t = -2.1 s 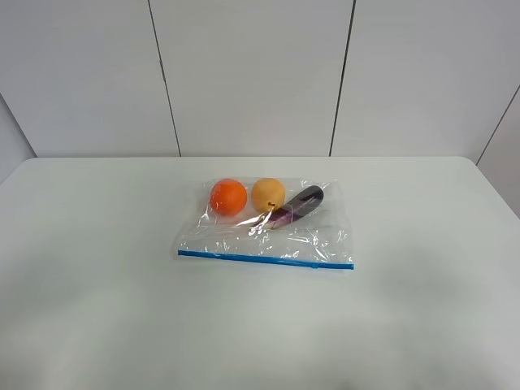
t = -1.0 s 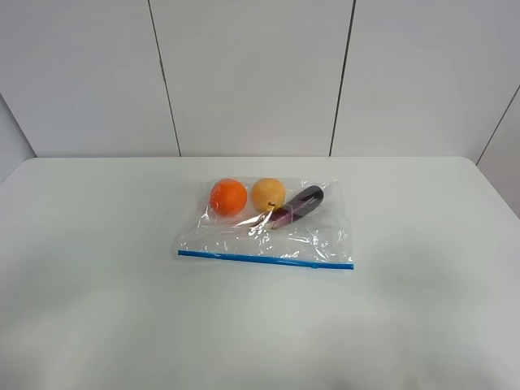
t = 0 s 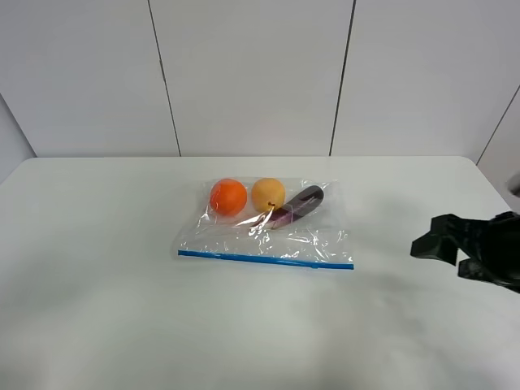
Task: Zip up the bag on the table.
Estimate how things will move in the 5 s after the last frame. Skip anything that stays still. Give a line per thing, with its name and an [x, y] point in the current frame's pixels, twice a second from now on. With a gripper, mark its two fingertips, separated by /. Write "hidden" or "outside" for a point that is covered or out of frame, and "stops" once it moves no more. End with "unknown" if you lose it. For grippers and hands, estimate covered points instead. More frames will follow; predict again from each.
clear zip bag with blue zipper: [267, 223] [267, 223] [267, 223] [267, 223] [267, 223] [267, 223] [267, 222] [266, 222] [265, 221] [267, 214] [267, 212]
left gripper: outside outside outside outside outside outside outside outside outside [2, 211]/[32, 302] [111, 178]/[123, 248]
right gripper: [411, 253]/[458, 274] [379, 253]/[413, 270] [362, 257]/[389, 272] [345, 260]/[365, 274] [333, 261]/[348, 273] [336, 259]/[350, 268] [330, 252]/[340, 261] [325, 252]/[330, 259] [325, 253]/[326, 258] [328, 239]/[329, 244] [329, 236]/[330, 241]

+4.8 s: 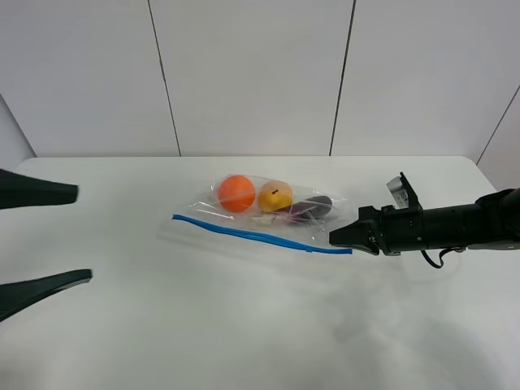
left gripper: [78, 193]/[92, 275] [161, 154]/[171, 208] [265, 178]/[262, 229] [282, 188]/[278, 234] [299, 198]/[295, 238] [315, 208]/[312, 243] [318, 217]/[315, 249] [318, 225]/[315, 252] [322, 232]/[321, 238] [323, 227]/[323, 231] [317, 222]/[317, 226]
right gripper: [329, 236]/[330, 241] [329, 236]/[330, 241] [329, 223]/[330, 227] stops

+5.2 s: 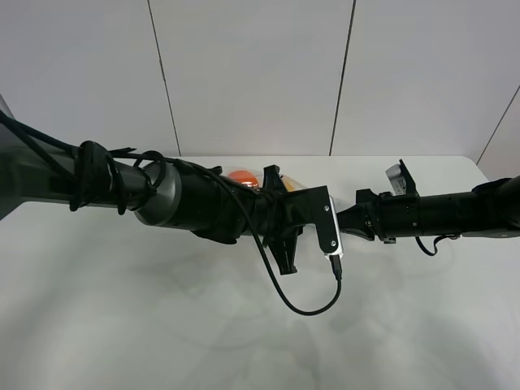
left gripper: [314, 219]/[314, 223] [274, 202]/[274, 206] [238, 187]/[238, 192] [218, 183]/[217, 187] [200, 181]/[199, 185] [195, 168]/[194, 173] [213, 137]/[212, 142] [228, 114]/[227, 119] [229, 153]/[225, 160] [230, 192]/[223, 201] [220, 226]/[209, 237]
right gripper: [326, 221]/[327, 226] [325, 222]/[326, 226] [326, 224]/[326, 229] [328, 227]/[328, 231] [330, 230]/[331, 234] [331, 232]/[332, 237] [331, 234]/[332, 238] stops

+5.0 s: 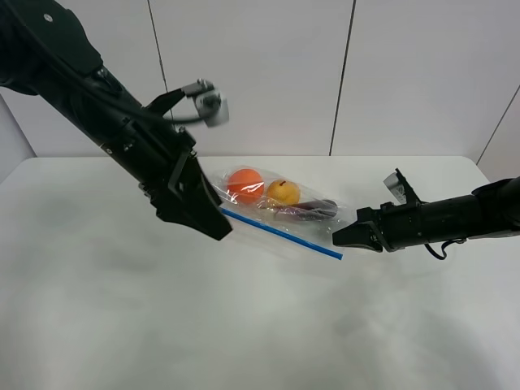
left gripper: [232, 228]/[221, 239] [165, 186]/[158, 196] [142, 144]/[137, 156] outside outside outside outside outside outside outside outside

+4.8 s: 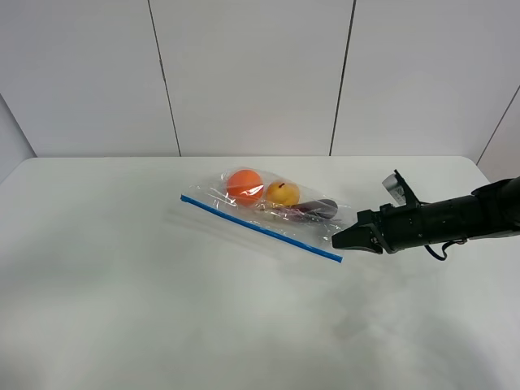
right gripper: [331, 240]/[332, 245] [331, 240]/[332, 245] [331, 240]/[332, 245] [331, 240]/[331, 245] [331, 240]/[331, 245] [330, 240]/[332, 245] [326, 240]/[339, 249] [330, 237]/[350, 245] [349, 229]/[374, 232] [409, 199]/[434, 203] [431, 162]/[450, 164]

